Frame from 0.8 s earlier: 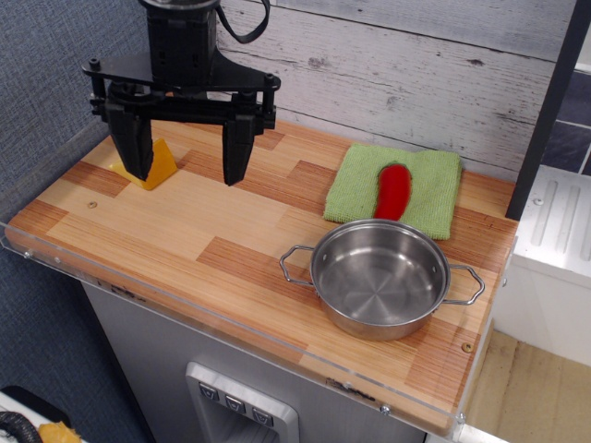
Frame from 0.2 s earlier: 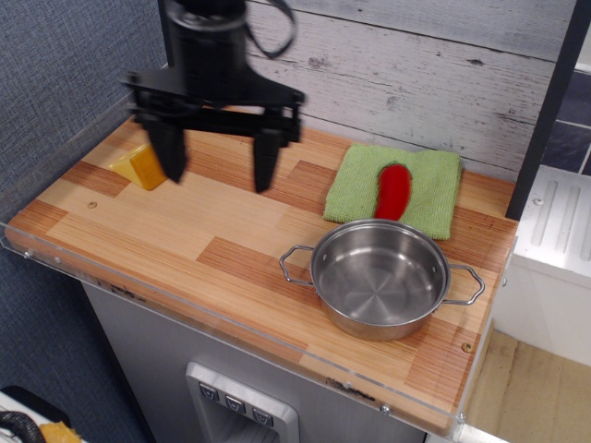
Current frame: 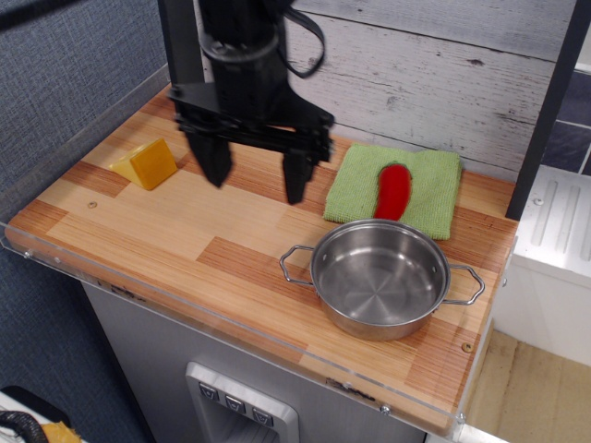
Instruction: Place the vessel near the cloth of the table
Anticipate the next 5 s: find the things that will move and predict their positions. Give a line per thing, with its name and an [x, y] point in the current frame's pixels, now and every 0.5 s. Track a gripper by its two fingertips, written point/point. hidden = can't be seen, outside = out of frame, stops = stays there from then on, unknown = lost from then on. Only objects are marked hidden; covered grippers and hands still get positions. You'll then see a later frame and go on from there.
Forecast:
steel pot with two handles: [380, 280] [380, 280] [380, 280] [380, 280] [403, 286] [411, 275] [362, 241] [271, 202] [239, 194] [234, 192] [231, 191]
black robot gripper: [218, 186]/[295, 203] [276, 206]/[342, 228] [312, 226]/[368, 251] [314, 245]/[361, 272] [333, 262]/[358, 277] [339, 255]/[353, 263] [291, 227]/[304, 234] [204, 197]/[217, 201] [177, 196]/[191, 198] [175, 201]/[189, 201] [167, 209]/[190, 208]

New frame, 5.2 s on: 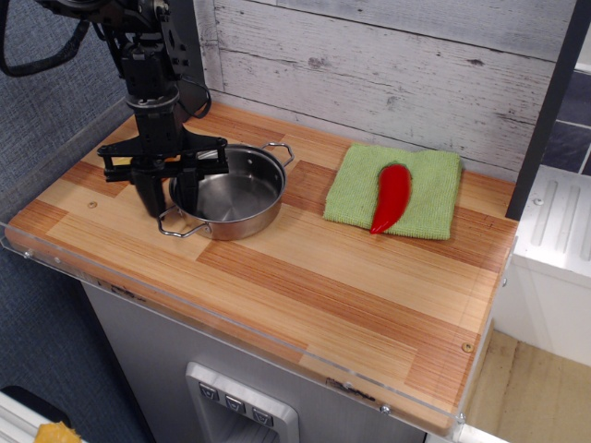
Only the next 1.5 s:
black robot gripper: [157, 216]/[187, 214] [122, 192]/[187, 187] [119, 174]/[196, 172] [123, 160]/[204, 162]

